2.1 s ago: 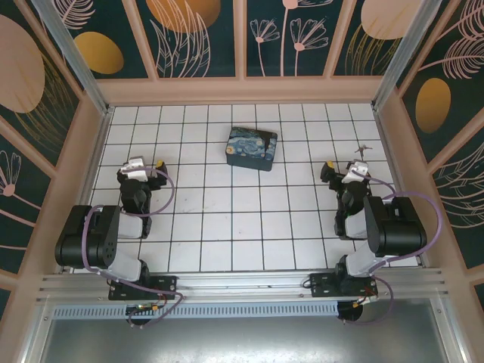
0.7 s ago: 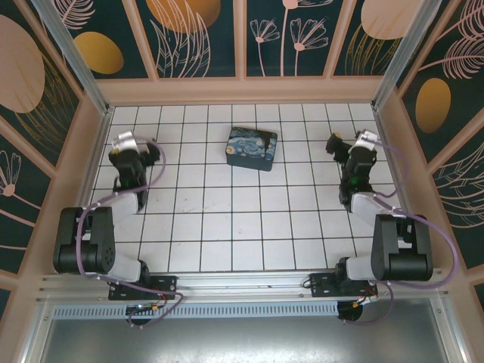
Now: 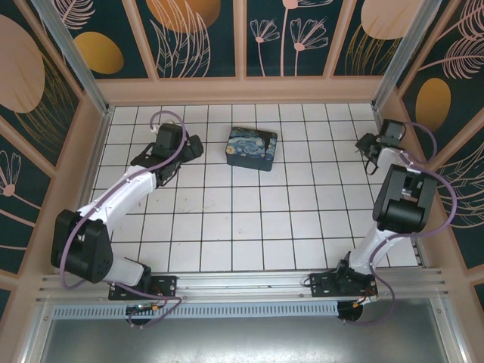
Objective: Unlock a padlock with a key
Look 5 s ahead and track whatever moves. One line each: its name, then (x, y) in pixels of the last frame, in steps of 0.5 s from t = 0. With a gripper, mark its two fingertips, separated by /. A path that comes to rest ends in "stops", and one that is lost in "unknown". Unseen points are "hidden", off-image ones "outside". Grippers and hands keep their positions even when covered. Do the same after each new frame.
small metal keys on a ring: (362, 150) (362, 150) (362, 150) (361, 150) (358, 152) hidden (282, 241) stops
robot's left gripper: (169, 152)/(194, 142) (172, 154)/(197, 145) (173, 151)/(199, 143) (169, 148)/(196, 141) (160, 139)/(188, 131) (163, 140)/(191, 132) (169, 140)/(196, 132) (195, 160)/(221, 155) (231, 178)/(251, 172) (234, 163)/(251, 154) (227, 137)/(243, 126)
robot's right gripper: (364, 143)/(377, 153) (360, 136)/(370, 144) (361, 139)/(368, 144) (361, 143)/(366, 145) (363, 148)/(364, 148) (309, 161)/(309, 161) (278, 228)/(278, 228) (281, 216)/(290, 218) (292, 126)/(304, 133) (274, 118)/(284, 124) (257, 157)/(267, 160)

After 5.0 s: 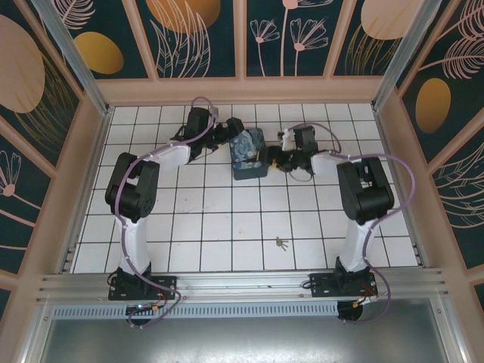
blue Starry Night tin box: (248, 154) (246, 160) (244, 167) stops
robot's left gripper: (227, 136)/(243, 125) (210, 141)/(230, 132) (214, 182)/(235, 174) (213, 155)/(232, 144) (211, 169)/(230, 159) (217, 155)/(235, 144) (202, 174)/(226, 168) (262, 220)/(281, 228) (279, 226)/(287, 234) (280, 233)/(285, 241) (277, 234)/(282, 245)
robot's right gripper: (257, 158)/(267, 161) (255, 164)/(267, 167) (262, 158)/(274, 160) (254, 163)/(265, 164) (265, 160)/(277, 162) (254, 167)/(267, 168) (272, 184)/(284, 189) (304, 203)/(311, 208) (315, 199)/(321, 204) (321, 192)/(328, 197) (321, 191)/(328, 196)

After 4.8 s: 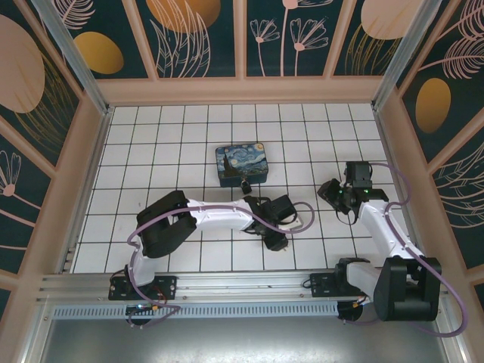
small metal keys on a ring: (281, 244) (281, 244) hidden hidden (269, 219) (270, 195) (271, 190) (271, 189) (272, 191) (273, 195) (274, 195)
robot's left gripper: (277, 234)/(282, 244) (276, 235)/(281, 245) (277, 237)/(280, 245) (278, 238)/(279, 239) (270, 218)/(270, 218) (267, 195)/(268, 195) (270, 188)/(270, 188) (270, 187)/(271, 187) (269, 189)/(272, 190) (269, 192)/(273, 194) (264, 198)/(271, 203)
robot's right gripper: (321, 192)/(328, 196) (321, 191)/(328, 196) (322, 191)/(329, 196) (314, 195)/(321, 199) (291, 194)/(296, 196) (279, 187)/(282, 188) (273, 188)/(275, 189) (273, 186)/(273, 186) stops

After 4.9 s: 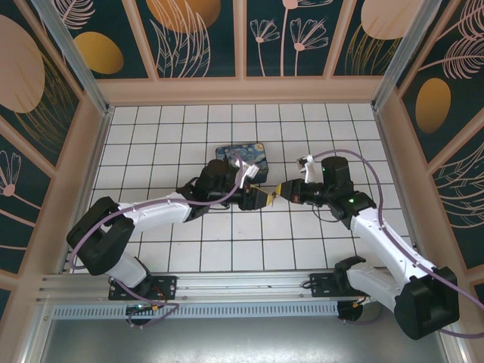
small metal keys on a ring: (274, 197) (274, 189) (273, 185) (273, 185) (272, 184) (272, 184) (272, 183) (270, 186) (267, 190) stops
robot's right gripper: (276, 189)/(276, 189) (277, 177)/(277, 177) (277, 177)/(277, 177) (275, 178)/(276, 178) (275, 177)/(275, 177) (275, 176)/(275, 176) (276, 177)/(276, 177) (277, 178)/(281, 180) (276, 179)/(280, 180) (267, 188)/(270, 189) (264, 188)/(266, 189)

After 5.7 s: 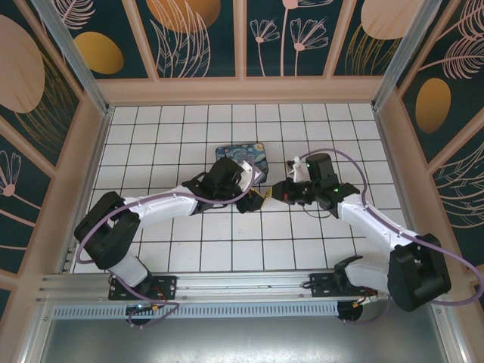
small metal keys on a ring: (267, 194) (268, 191) (268, 187) (269, 185) (269, 185) (270, 186) (272, 190) (271, 197) stops
robot's left gripper: (262, 196)/(266, 200) (261, 191)/(269, 193) (266, 185)/(272, 181) (262, 183)/(264, 180) (264, 181)/(265, 179) (264, 183)/(264, 183) (268, 188)/(268, 188) (268, 194)/(268, 194) (267, 193)/(268, 193) stops
robot's right gripper: (269, 192)/(269, 192) (284, 182)/(284, 182) (278, 181)/(278, 181) (272, 179)/(272, 179) (270, 178)/(270, 178) (269, 181)/(271, 183) (274, 182)/(277, 182) (270, 190)/(272, 189) (269, 191)/(272, 188) (269, 189)/(272, 187) (270, 192)/(270, 191)

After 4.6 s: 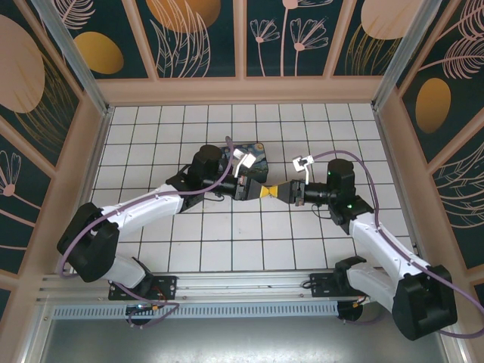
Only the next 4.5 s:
blue Starry Night tin box: (242, 165) (242, 165) (242, 165) (242, 165) (242, 165) (244, 166) (247, 167) (250, 167) (253, 163) (256, 160)
small metal keys on a ring: (270, 193) (269, 197) (268, 195) (279, 188) (287, 184) (286, 188) (283, 196) (279, 200) (275, 190) (272, 180)
small black padlock: hidden hidden hidden (246, 187) hidden hidden hidden hidden hidden (262, 174)
robot's left gripper: (268, 191)/(268, 191) (267, 190)/(267, 190) (263, 179)/(267, 180) (228, 187)/(243, 183) (238, 187)/(256, 182) (239, 188)/(253, 183) (244, 187)/(251, 185) (256, 189)/(263, 186) (261, 180)/(266, 176) (263, 174)/(267, 168)
robot's right gripper: (270, 189)/(271, 188) (270, 192)/(270, 191) (267, 195)/(267, 195) (281, 185)/(281, 185) (290, 180)/(290, 180) (291, 183)/(291, 183) (291, 191)/(291, 191) (284, 200)/(284, 200) (280, 194)/(280, 194) (275, 180)/(275, 180)

